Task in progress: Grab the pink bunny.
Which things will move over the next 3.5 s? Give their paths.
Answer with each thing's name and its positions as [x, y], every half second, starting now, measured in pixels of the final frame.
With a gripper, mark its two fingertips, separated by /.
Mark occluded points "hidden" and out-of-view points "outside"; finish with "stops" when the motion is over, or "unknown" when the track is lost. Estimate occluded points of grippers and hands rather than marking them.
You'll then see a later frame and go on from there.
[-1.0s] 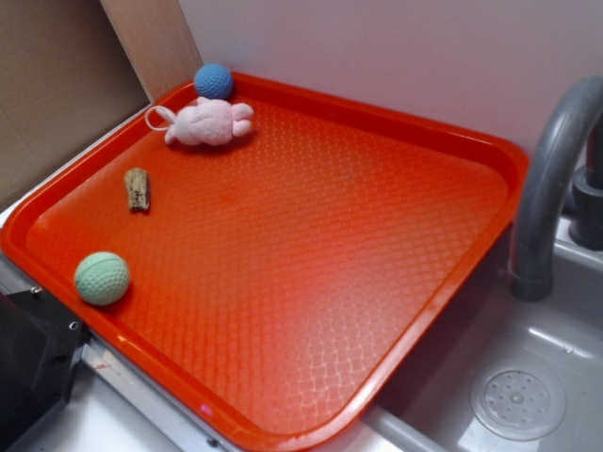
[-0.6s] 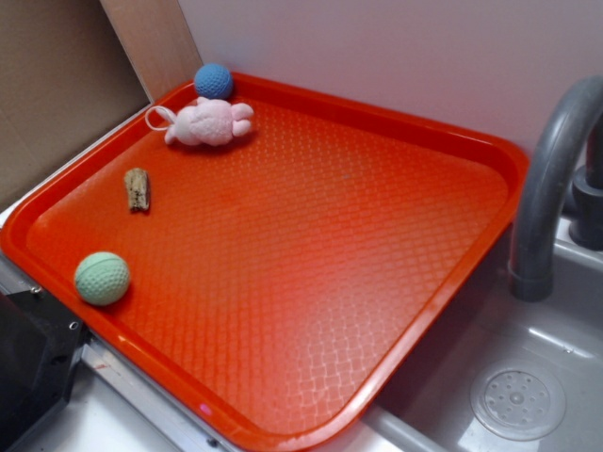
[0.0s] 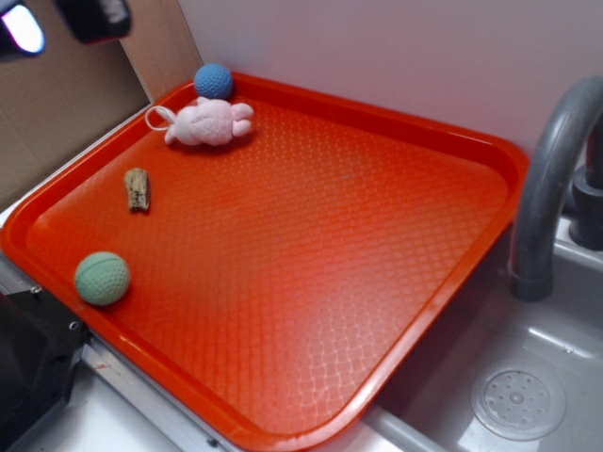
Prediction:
pink plush bunny: [208, 122] [208, 122] [208, 122] [209, 123] [210, 124] [211, 125] [206, 107] [191, 59]
robot's right gripper: [34, 48]/[105, 33] [120, 81]/[189, 51] [158, 106]/[203, 75] [165, 118]/[195, 88] [184, 147]/[215, 116] [190, 153]/[215, 126] [189, 122]/[227, 100] [184, 68]/[242, 52]

